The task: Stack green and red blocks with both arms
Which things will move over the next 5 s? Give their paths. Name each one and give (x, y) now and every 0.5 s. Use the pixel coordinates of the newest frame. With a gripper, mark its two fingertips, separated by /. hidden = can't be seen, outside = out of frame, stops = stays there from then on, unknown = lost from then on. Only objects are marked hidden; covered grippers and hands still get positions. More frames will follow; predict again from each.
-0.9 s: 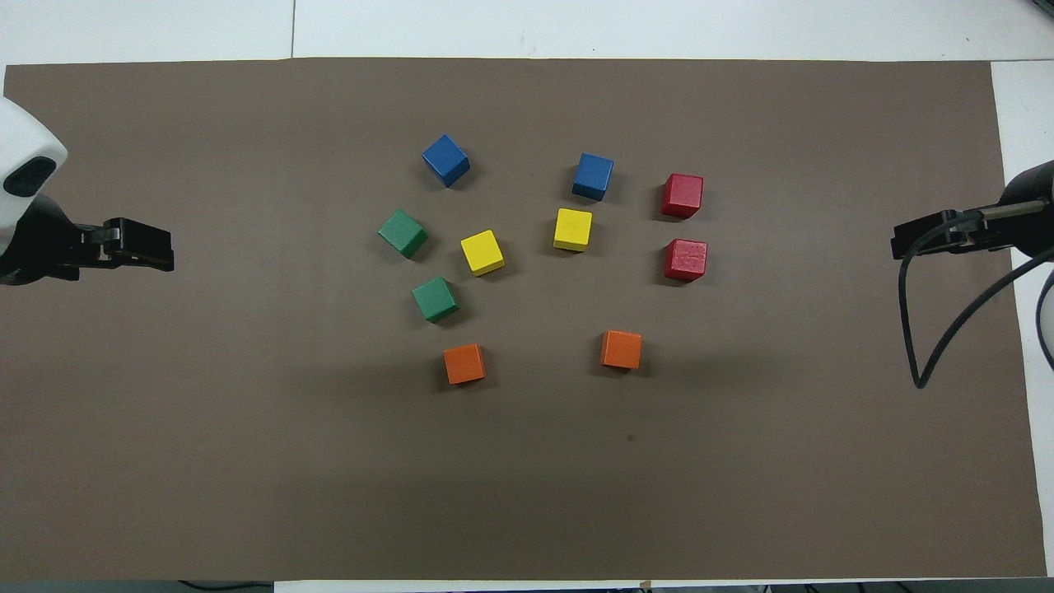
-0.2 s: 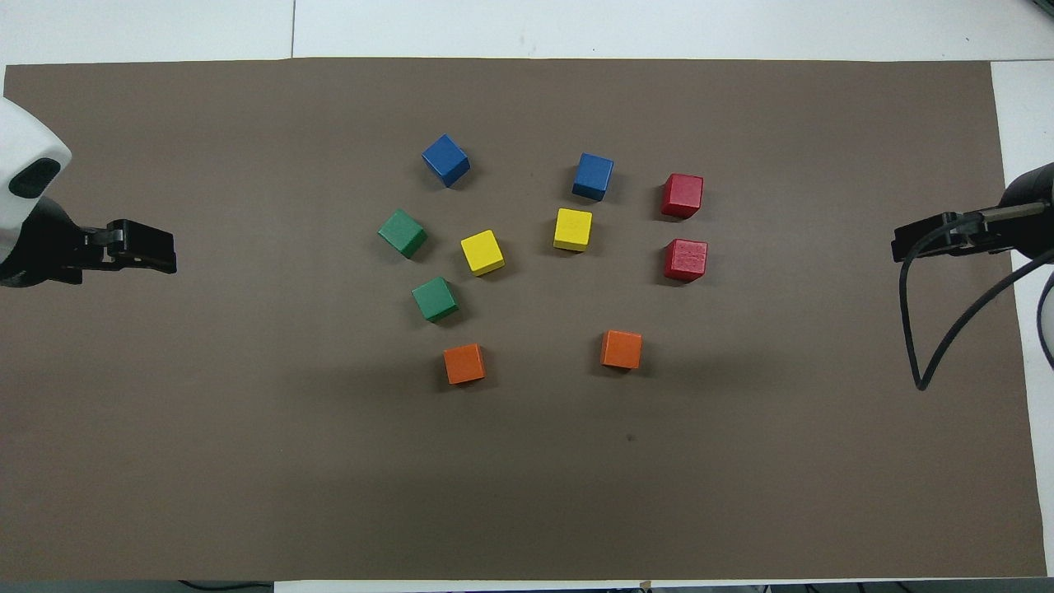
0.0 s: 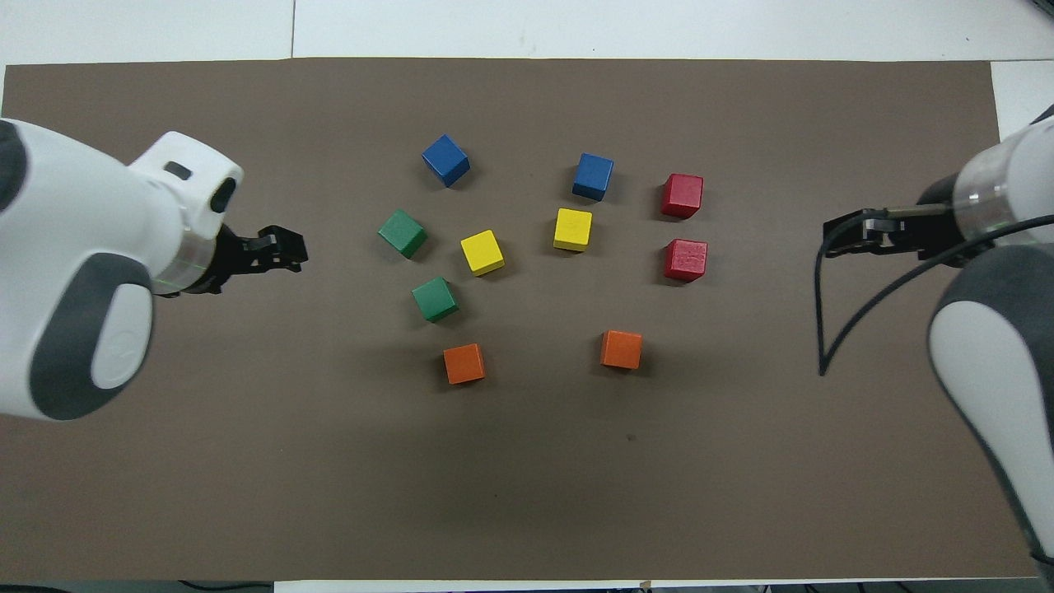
green block: (435, 298) (435, 298) (435, 298) (431, 301) (341, 285) (252, 267) (205, 257) (203, 256) (203, 255) (203, 255) hidden
red block: (685, 259) (685, 259) (685, 259) (685, 259) (682, 259) (750, 258) (835, 269) (845, 277) stops
robot's left gripper: (287, 260)/(213, 281) (425, 252)/(370, 282) (453, 260)/(403, 290) (450, 281)/(413, 303) (320, 263)/(285, 274) (222, 250)/(188, 253) (219, 250)/(186, 251) (222, 203)/(162, 220) (383, 186)/(338, 225) (400, 190)/(359, 231) (411, 214)/(379, 246)
robot's right gripper: (921, 250)/(835, 248) (750, 246)/(685, 227) (713, 248)/(657, 229) (709, 256)/(654, 239) (695, 261)/(664, 251) (750, 255)/(716, 250) (865, 266)/(831, 267) (856, 274)/(823, 275) (881, 258)/(822, 261) (806, 207)/(740, 201) (729, 196)/(670, 184)

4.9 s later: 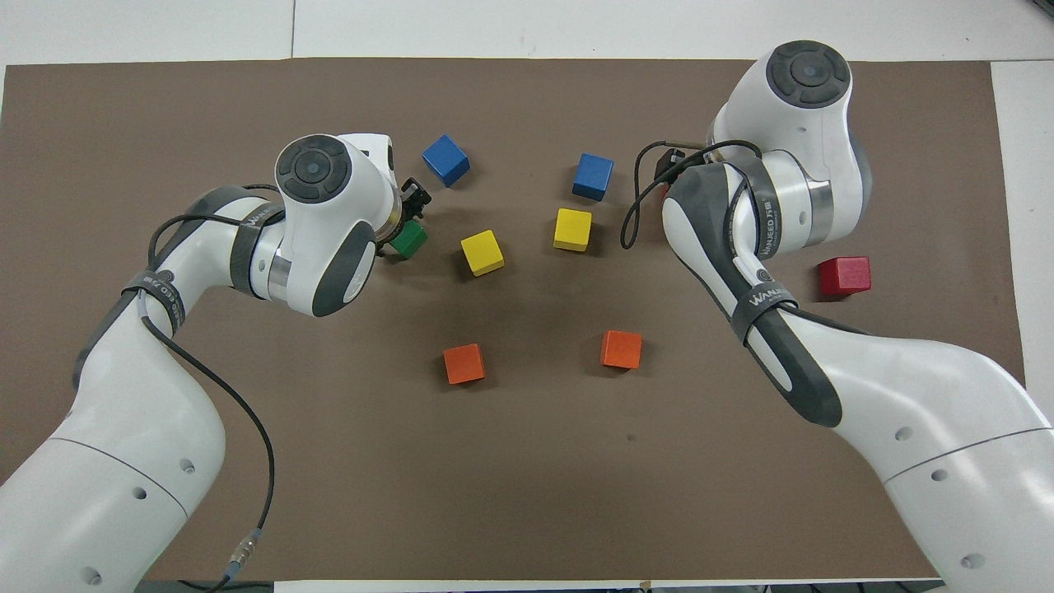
green block: (403, 236) (350, 242) (188, 258) (176, 254) (172, 254) (176, 253) stops
robot's left gripper: (413, 211)/(376, 248) (325, 226)/(293, 243) (171, 252)/(132, 253) (200, 247)/(164, 245) (198, 245)/(163, 246) (198, 243)/(163, 244) (208, 237)/(155, 238) (143, 259)/(66, 262) (141, 296)/(57, 303) (159, 293)/(79, 302) (160, 288)/(79, 297)
robot's right gripper: (732, 197)/(673, 186) (714, 186)/(658, 174) (693, 189)/(661, 182) (743, 184)/(708, 181) (873, 236)/(837, 236) (868, 245)/(833, 246) (886, 251)/(828, 251) (951, 209)/(873, 218) (993, 263)/(905, 277) stops

